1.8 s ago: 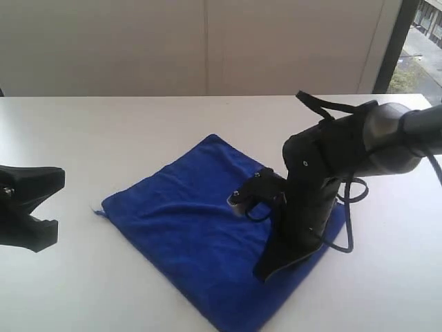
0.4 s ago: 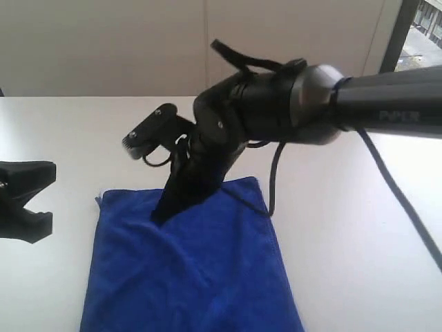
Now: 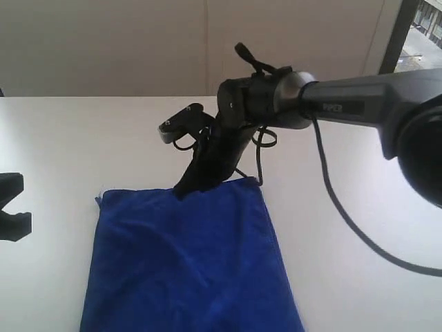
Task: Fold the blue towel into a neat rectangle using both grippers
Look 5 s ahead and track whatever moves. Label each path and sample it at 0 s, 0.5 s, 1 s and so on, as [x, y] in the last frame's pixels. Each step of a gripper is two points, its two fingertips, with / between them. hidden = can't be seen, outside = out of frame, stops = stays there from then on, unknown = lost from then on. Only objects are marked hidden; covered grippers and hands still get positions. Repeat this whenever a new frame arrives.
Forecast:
blue towel: [189, 264] [200, 254] [211, 245] [212, 242] [212, 241] [217, 236] [222, 231] [227, 226] stops
robot's left gripper: [19, 179]/[22, 179] [16, 175]/[19, 175] [16, 175]/[19, 175] [15, 174]/[18, 174] [15, 173]/[18, 174] [15, 173]/[18, 174] [15, 173]/[18, 174] [88, 163]/[91, 165] [123, 235]/[122, 238] [139, 242]/[129, 288] [154, 253]/[145, 303]
robot's right gripper: [197, 187]/[197, 187] [198, 195]/[198, 195] [233, 178]/[233, 178] [238, 157]/[238, 157] [279, 200]/[279, 200] [282, 187]/[282, 187] [276, 178]/[276, 178] [305, 164]/[305, 164] [315, 216]/[315, 216] [307, 270]/[307, 235] [312, 288]/[308, 244]

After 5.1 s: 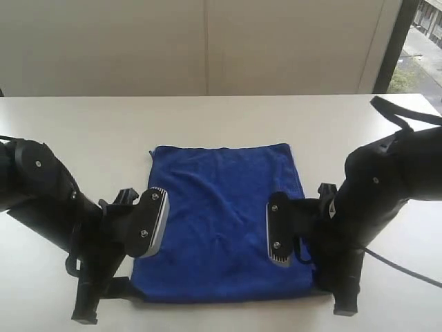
blue towel: [227, 226] [227, 226] [227, 226] [227, 226] [227, 226] [226, 227] [224, 228] [224, 234] [222, 243] [217, 254] [217, 250]
robot's left gripper: [154, 253]/[145, 302] [153, 261]/[143, 312] [150, 271]/[138, 321] [149, 268]/[139, 317] [150, 273]/[141, 322] [147, 287]/[142, 316] [146, 291]/[143, 309] [144, 302]/[143, 311] [136, 308]/[134, 314] outside [125, 298]/[123, 305]
robot's right gripper: [315, 293]/[310, 247] [324, 293]/[318, 243] [320, 300]/[314, 251] [320, 308]/[313, 260] [316, 302]/[311, 258] [316, 299]/[312, 265] [320, 297]/[317, 278] [322, 281]/[322, 280] [326, 309]/[325, 307] [333, 316]/[333, 315] [321, 294]/[321, 293]

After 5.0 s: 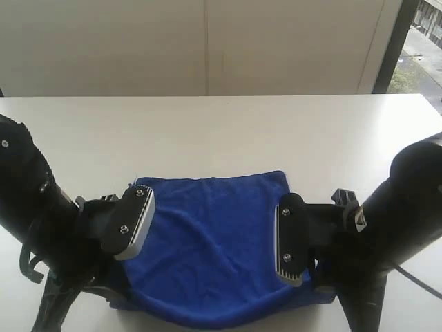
blue towel: [217, 250] [213, 238] [209, 231] [209, 225] [204, 218] [202, 211] [203, 206] [205, 202] stops
robot's left gripper: [125, 298]/[123, 305] [126, 251]/[125, 257] [139, 207]/[139, 212] [139, 189]/[140, 194] [132, 187]/[133, 191] [138, 169]/[139, 173] [154, 165]/[155, 170] [158, 149]/[160, 153] [162, 155]/[163, 159] [156, 133]/[169, 171] [142, 102]/[162, 141]
robot's right gripper: [321, 294]/[321, 293] [307, 236]/[307, 235] [295, 218]/[295, 217] [285, 202]/[285, 201] [282, 200]/[282, 199] [281, 194]/[281, 193] [280, 190]/[280, 189] [282, 194]/[283, 193] [282, 194]/[283, 193] [274, 208]/[288, 180] [279, 192]/[296, 160]

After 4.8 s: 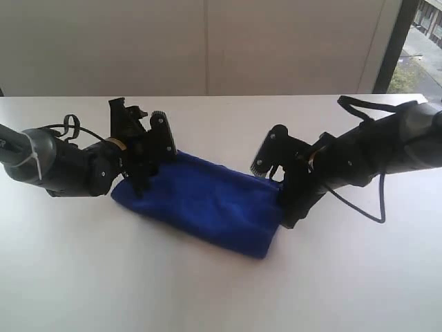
blue towel: [204, 202] [204, 202] [204, 202] [204, 202] [206, 209] [209, 222] [212, 234] [213, 238] [213, 238] [217, 241] [227, 250]
robot's left gripper: [149, 116]/[167, 156] [119, 83]/[143, 118] [153, 129]/[155, 131] [125, 146]/[126, 147] [120, 151]/[121, 152] [122, 154]/[124, 155] [136, 165]/[137, 166] [155, 206]/[156, 207] [152, 204]/[153, 206] [142, 191]/[143, 192] [165, 163]/[166, 164]
robot's right gripper: [277, 206]/[293, 174] [289, 180]/[308, 152] [300, 149]/[301, 148] [210, 176]/[210, 176] [187, 214]/[187, 214] [204, 256]/[204, 256] [211, 256]/[211, 256] [223, 221]/[223, 221] [217, 259]/[217, 259] [219, 262]/[219, 261] [232, 281]/[232, 281]

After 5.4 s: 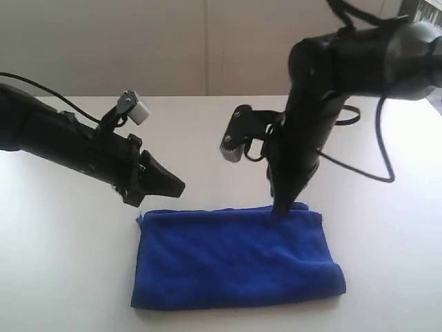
blue towel: [235, 257] [235, 257] [235, 257] [235, 257] [239, 256] [242, 255] stops
robot's left gripper: [187, 193]/[187, 194] [214, 236]/[215, 238] [211, 253]/[212, 254] [210, 255]/[211, 256] [211, 256]/[211, 257] [208, 261]/[209, 263] [201, 258]/[202, 260] [200, 272]/[201, 274] stops
robot's right gripper: [275, 196]/[275, 196] [288, 211]/[293, 187] [287, 228]/[292, 205] [288, 236]/[291, 220] [291, 231]/[293, 221] [291, 202]/[301, 182] [310, 205]/[319, 199] [315, 208]/[322, 201] [308, 220]/[317, 211] [307, 221]/[309, 218] [314, 216]/[315, 215]

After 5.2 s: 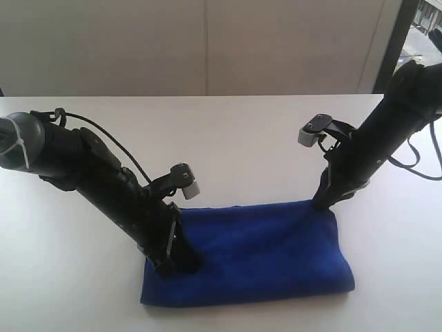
blue towel: [245, 254] [247, 250] [244, 252] [244, 252] [244, 251] [242, 248] [242, 248] [242, 248] [239, 242] [236, 237] [236, 237]
robot's left gripper: [200, 272]/[201, 273] [200, 272]/[201, 273] [200, 272]/[201, 273] [200, 272]/[201, 273] [200, 271]/[201, 273] [199, 259]/[200, 261] [187, 215]/[188, 217] [173, 226]/[175, 227] [171, 218]/[172, 220] [169, 204]/[171, 206] [131, 54]/[134, 56]
robot's right gripper: [314, 209]/[315, 208] [314, 202]/[315, 202] [308, 199]/[319, 190] [297, 173]/[298, 172] [285, 201]/[285, 201] [287, 172]/[287, 172] [304, 152]/[304, 152] [288, 224]/[288, 224] [286, 224]/[286, 224] [286, 205]/[286, 205] [337, 62]/[337, 62]

